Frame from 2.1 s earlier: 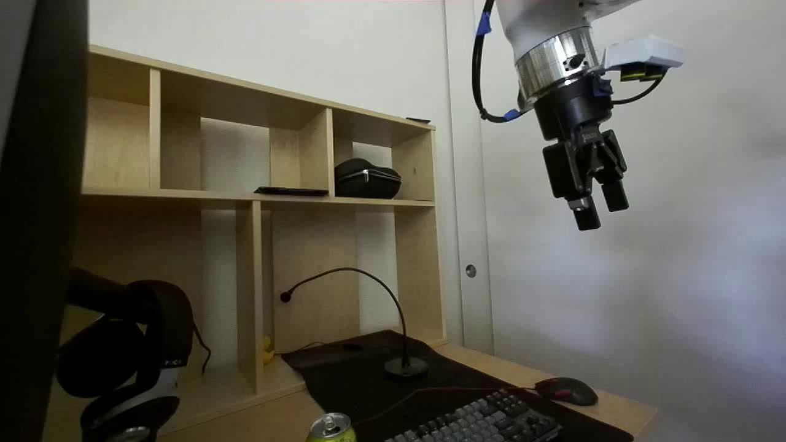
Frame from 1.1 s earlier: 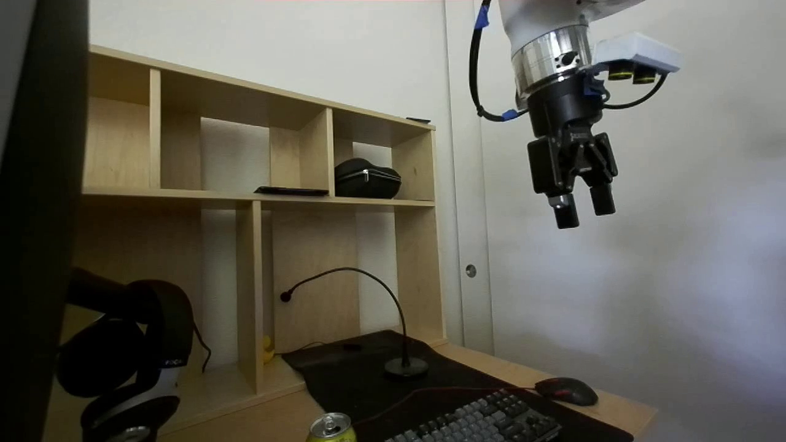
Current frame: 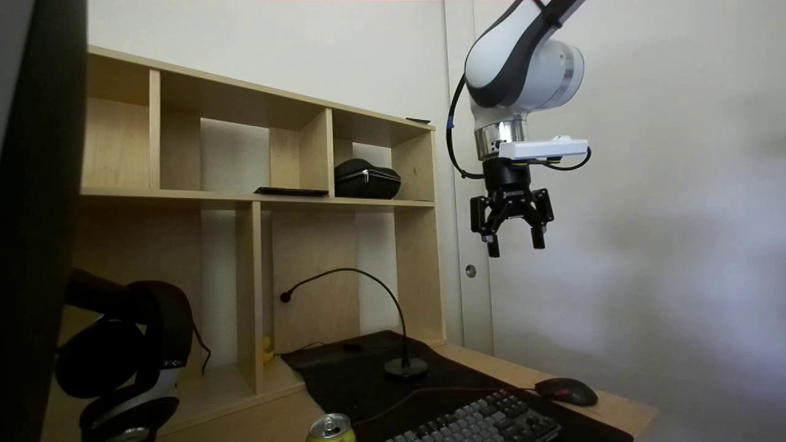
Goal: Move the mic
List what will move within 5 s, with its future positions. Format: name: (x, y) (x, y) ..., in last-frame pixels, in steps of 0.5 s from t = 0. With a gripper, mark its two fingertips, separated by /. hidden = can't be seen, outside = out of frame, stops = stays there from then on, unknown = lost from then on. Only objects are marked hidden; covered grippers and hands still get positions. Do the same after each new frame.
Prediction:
gripper: (537, 248)/(497, 256) (525, 249)/(486, 257) (462, 271)/(427, 281) (456, 283)/(421, 292) (451, 305)/(419, 315) (442, 312)/(409, 320) (425, 332)/(394, 341) (415, 329)/(385, 337) (414, 333)/(384, 339) (404, 332)/(388, 334) (402, 333)/(401, 333)

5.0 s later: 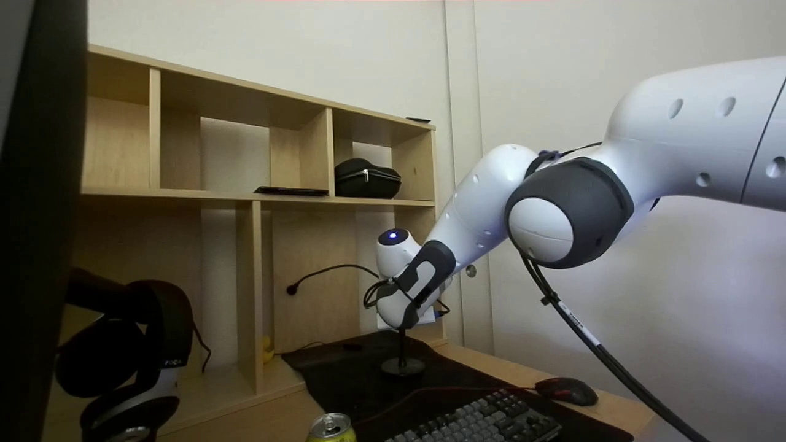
black gooseneck microphone: (379, 324) (378, 324) (376, 316) (382, 316) (386, 311) (368, 288) (340, 301) (323, 337) (274, 366) (269, 353) (281, 370)
gripper: (402, 333)/(401, 333) (399, 332)/(398, 332) (387, 319)/(386, 319) (379, 320)/(378, 320) (389, 315)/(388, 315) (375, 280)/(375, 279) (336, 291)/(335, 290) (317, 312)/(316, 311) (258, 312)/(257, 311) (259, 285)/(257, 284) (274, 308)/(273, 308)

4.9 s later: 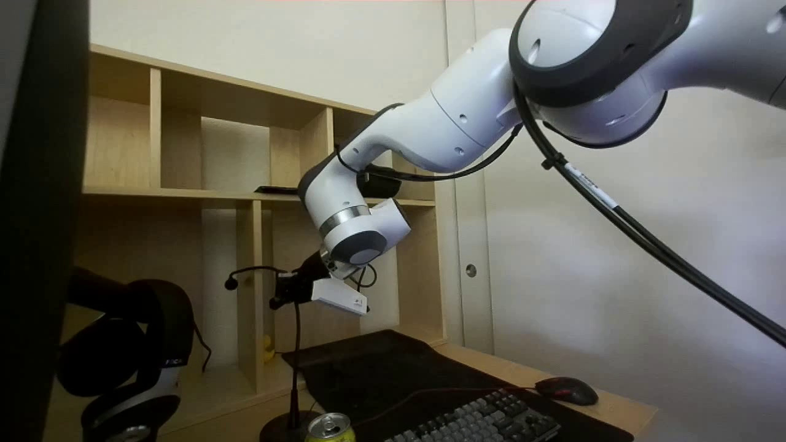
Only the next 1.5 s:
black gooseneck microphone: (282, 371) (272, 366) (268, 372) (266, 376)
gripper: (275, 308)/(274, 307) (264, 296)/(263, 295) (261, 298)/(259, 297) (259, 309)/(258, 308)

